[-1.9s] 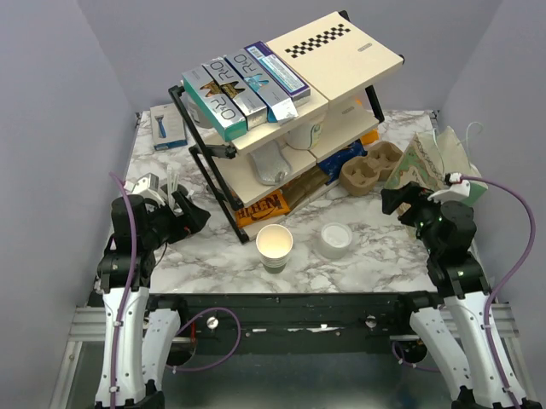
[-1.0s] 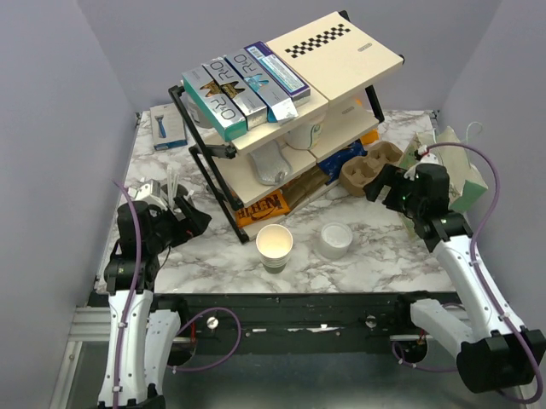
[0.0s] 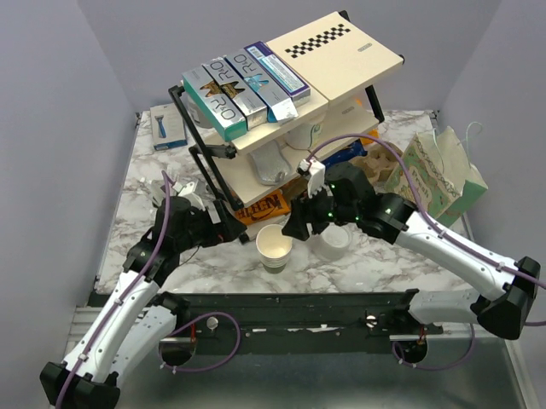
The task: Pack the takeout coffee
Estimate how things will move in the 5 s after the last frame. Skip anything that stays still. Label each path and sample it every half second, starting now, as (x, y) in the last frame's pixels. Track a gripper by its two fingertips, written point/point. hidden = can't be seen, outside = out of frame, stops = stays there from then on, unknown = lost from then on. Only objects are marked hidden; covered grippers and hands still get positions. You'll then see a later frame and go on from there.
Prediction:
single green paper cup: (274, 245) (275, 246) (275, 247) (275, 246) (275, 245) (277, 230) (303, 209) (311, 238) (314, 256) stops
robot's left gripper: (223, 230)/(245, 226) (230, 234)/(251, 231) (237, 233)/(257, 231) (243, 235)/(264, 234) (244, 234)/(264, 233) (242, 232)/(263, 231) (241, 221)/(263, 221) (230, 219)/(254, 220) stops
robot's right gripper: (282, 232)/(295, 221) (280, 239)/(289, 230) (281, 239)/(288, 233) (286, 236)/(286, 236) (284, 230)/(284, 230) (289, 214)/(289, 214) (321, 196)/(321, 196) (331, 233)/(331, 233) (325, 246)/(325, 246) (324, 247)/(330, 245) (333, 217)/(350, 216)

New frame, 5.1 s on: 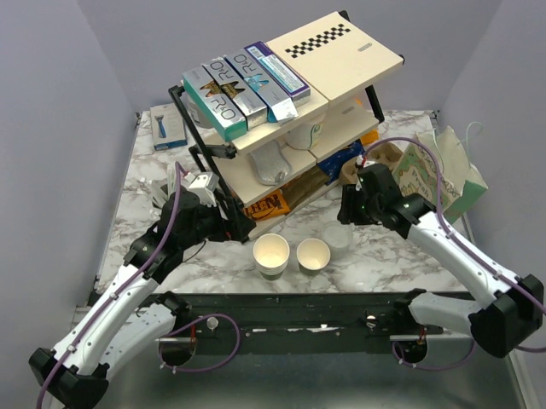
cream shelf rack stocked with goods: (286, 125) (286, 125) (286, 125) (286, 125) (286, 125) (289, 124) (298, 121) (299, 120) (285, 109) (271, 98) (271, 98)
robot's left gripper: (231, 222)/(255, 223) (231, 222)/(255, 223) (230, 221)/(254, 222) (229, 220)/(253, 221) (230, 219)/(254, 220) (234, 218)/(258, 219) (258, 216)/(283, 220) (243, 208)/(272, 208) (200, 192)/(227, 180) (185, 174)/(209, 160) (189, 177)/(215, 164)
robot's right gripper: (338, 217)/(353, 217) (346, 223)/(354, 223) (349, 228)/(352, 228) (351, 229)/(351, 229) (353, 220)/(353, 220) (350, 221)/(350, 221) (351, 222)/(351, 222) (349, 222)/(349, 222) stops

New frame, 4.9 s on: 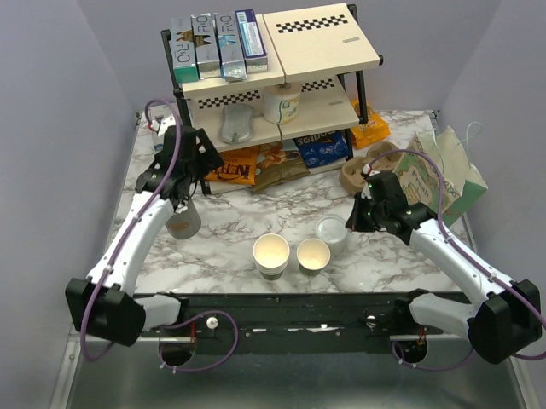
translucent white cup lid: (331, 228) (330, 228) (330, 228) (330, 228) (331, 229) (330, 229) (333, 227) (331, 212) (330, 208) (329, 207) (331, 200)
robot's left gripper: (191, 171)/(216, 157) (216, 185)/(240, 180) (295, 202)/(319, 206) (310, 214)/(327, 218) (314, 223)/(317, 224) (316, 223)/(316, 223) (319, 220)/(319, 220) (321, 203)/(321, 203) (306, 195)/(306, 195) (307, 194)/(307, 194) (317, 194)/(317, 194)
robot's right gripper: (347, 225)/(347, 225) (347, 222)/(347, 222) (347, 224)/(347, 224) (347, 222)/(347, 222) (347, 222)/(347, 222) (347, 223)/(347, 223) (342, 222)/(354, 222) (348, 206)/(372, 203) (342, 216)/(357, 213) (335, 211)/(345, 223) (332, 205)/(338, 223)

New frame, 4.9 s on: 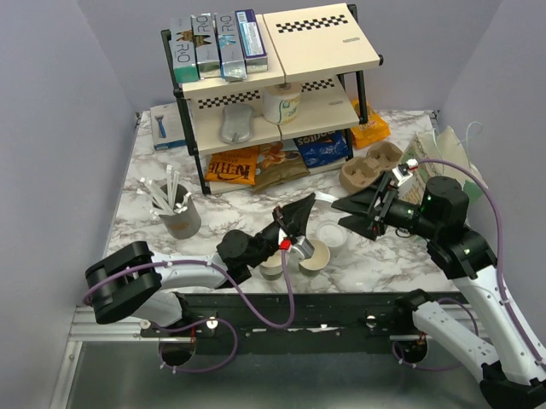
translucent white cup lid: (330, 200) (332, 200) (334, 200) (336, 198) (339, 198) (334, 220) (324, 240) (322, 246) (320, 250) (318, 252) (317, 253)
robot's left gripper: (317, 195)/(317, 195) (321, 199)/(321, 199) (322, 201)/(322, 201) (325, 206)/(325, 206) (312, 199)/(332, 227) (304, 148)/(337, 167) (297, 195)/(325, 207) (296, 215)/(320, 227) (294, 220)/(319, 232) (297, 223)/(320, 237) (296, 225)/(319, 240)
robot's right gripper: (334, 203)/(339, 221) (337, 192)/(339, 211) (338, 193)/(338, 202) (342, 193)/(342, 196) (343, 193)/(343, 195) (337, 221)/(337, 222) (325, 246)/(325, 246) (324, 253)/(324, 253) stops

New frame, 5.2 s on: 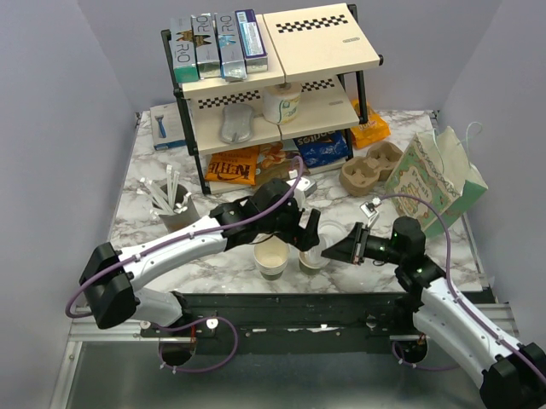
robot's left gripper: (296, 227)/(318, 241) (296, 229)/(318, 243) (296, 229)/(319, 244) (299, 233)/(321, 247) (300, 235)/(321, 249) (300, 239)/(320, 251) (303, 241)/(320, 251) (307, 241)/(320, 249) (309, 242)/(318, 248) (305, 239)/(320, 247) (303, 237)/(319, 246)

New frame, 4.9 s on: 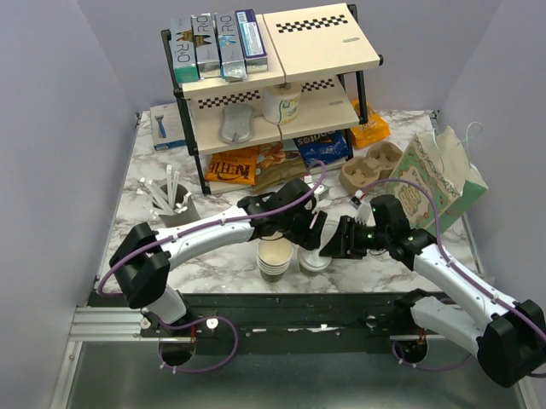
stack of green paper cups: (275, 257) (278, 257) (281, 268) (284, 297) stops
robot's left gripper: (302, 236)/(319, 246) (312, 239)/(323, 245) (312, 239)/(325, 246) (300, 236)/(321, 247) (292, 243)/(313, 252) (305, 253)/(313, 255) (305, 252)/(312, 254) (302, 243)/(322, 250) (291, 250)/(312, 257) (296, 253)/(315, 257) (304, 254)/(312, 255)

